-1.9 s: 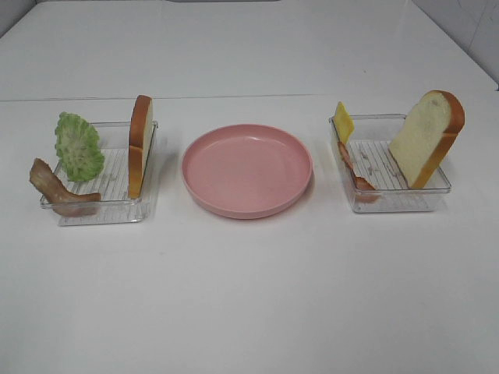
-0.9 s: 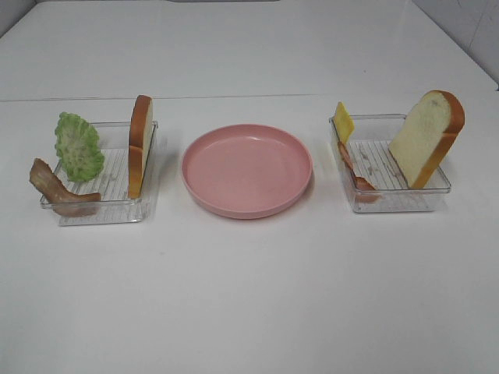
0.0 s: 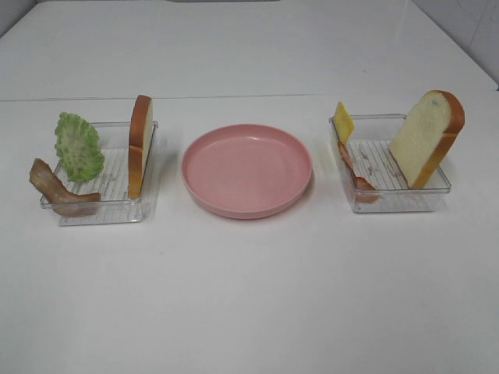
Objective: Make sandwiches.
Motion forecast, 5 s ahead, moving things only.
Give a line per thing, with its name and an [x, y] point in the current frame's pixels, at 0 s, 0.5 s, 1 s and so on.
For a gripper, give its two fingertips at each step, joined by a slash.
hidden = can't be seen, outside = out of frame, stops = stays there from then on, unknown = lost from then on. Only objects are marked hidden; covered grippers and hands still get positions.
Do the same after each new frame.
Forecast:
white bread slice: [140, 146] [140, 146] [140, 146] [140, 146] [140, 146] [140, 147] [137, 147] [135, 147] [150, 78] [229, 98] [248, 124]
left gripper: outside outside outside [16, 78]/[62, 78] [85, 94]/[151, 95] [112, 111]/[166, 116] [121, 121]/[147, 124] [124, 119]/[142, 123] [125, 47]/[145, 48] [194, 75]/[213, 72] [213, 104]/[231, 99]

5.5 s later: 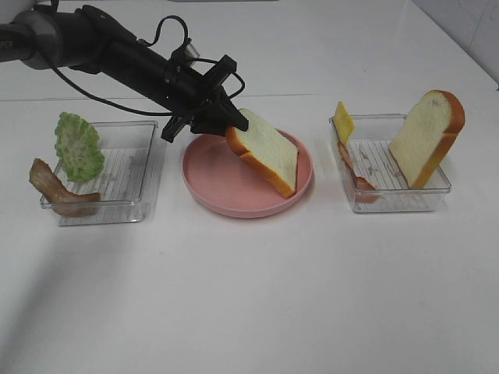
white bread slice: [264, 152] [250, 154] [238, 153] [248, 161] [250, 172] stops
green lettuce leaf: [79, 147] [79, 147] [79, 147] [79, 147] [79, 147] [79, 147] [79, 147] [79, 147] [79, 147] [102, 125] [129, 98]
left gripper: [229, 135]/[246, 129] [213, 139]/[257, 114] [199, 136]/[239, 112] [202, 149]/[246, 128] [187, 136]/[235, 123] [101, 75]/[156, 69] [37, 67]/[93, 62] [27, 97]/[80, 94] [35, 133]/[86, 131] [70, 116]/[106, 113] [109, 91]/[129, 87]

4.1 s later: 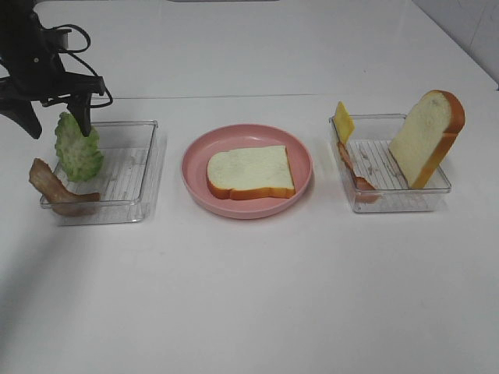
green lettuce leaf: [79, 147] [106, 121] [133, 95] [169, 81] [242, 118] [261, 148] [249, 161] [246, 164] stops
left gripper: [37, 138]/[87, 136] [76, 113]/[109, 110] [115, 87]/[132, 84] [161, 75]/[165, 71] [234, 113]/[239, 108] [242, 142]/[267, 132] [207, 134]/[251, 123] [156, 94]/[209, 91] [86, 50]/[148, 56] [46, 92]/[103, 95] [10, 147]/[59, 146]

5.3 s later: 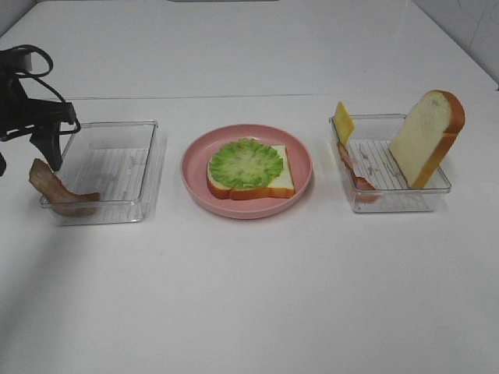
brown bacon strip: [61, 192] [61, 193] [64, 190] [99, 148] [185, 100] [261, 105] [276, 139] [252, 160] [247, 165] stops
left gripper: [2, 175]/[57, 171] [22, 179]/[52, 176] [43, 177]/[50, 177] [81, 132]/[88, 130] [171, 87]/[178, 83] [251, 93]/[258, 89] [265, 129]/[271, 125] [211, 146]/[246, 138] [145, 113]/[203, 111] outside outside

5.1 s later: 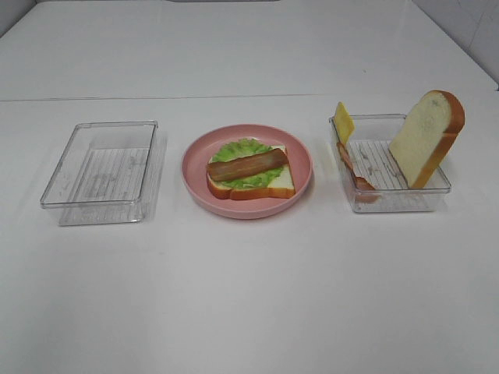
pinkish bacon strip: [356, 174] [356, 174] [356, 174] [356, 174] [356, 174] [356, 174] [356, 174] [361, 175] [355, 142] [295, 100] [218, 118]
right gripper: outside outside outside [489, 195]/[497, 204] [428, 146]/[488, 156] [365, 122]/[414, 127] [334, 142]/[376, 144] [344, 163]/[361, 160] [351, 132]/[362, 126] [299, 85]/[309, 83] [218, 103]/[226, 101]

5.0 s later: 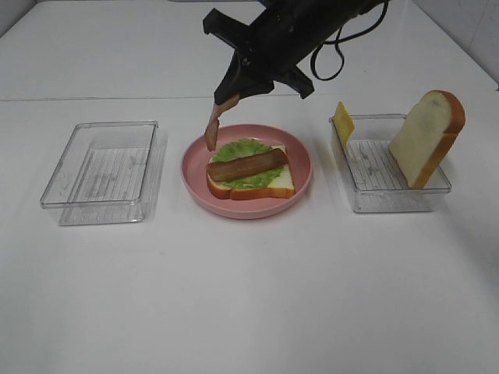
pinkish bacon strip: [218, 118] [225, 135] [232, 151] [238, 162] stops
yellow cheese slice: [343, 125] [343, 125] [343, 125] [343, 125] [343, 125] [343, 125] [344, 126] [344, 126] [307, 127] [260, 127] [214, 128]
right gripper: [218, 103]/[226, 101] [234, 130]/[242, 128] [244, 145]/[263, 146] [247, 142]/[291, 149] [295, 110]/[346, 105] [316, 108]/[358, 101] [327, 118]/[354, 112] [338, 127]/[350, 123] [303, 127]/[313, 123] [258, 124]/[267, 120] [212, 120]/[221, 118]

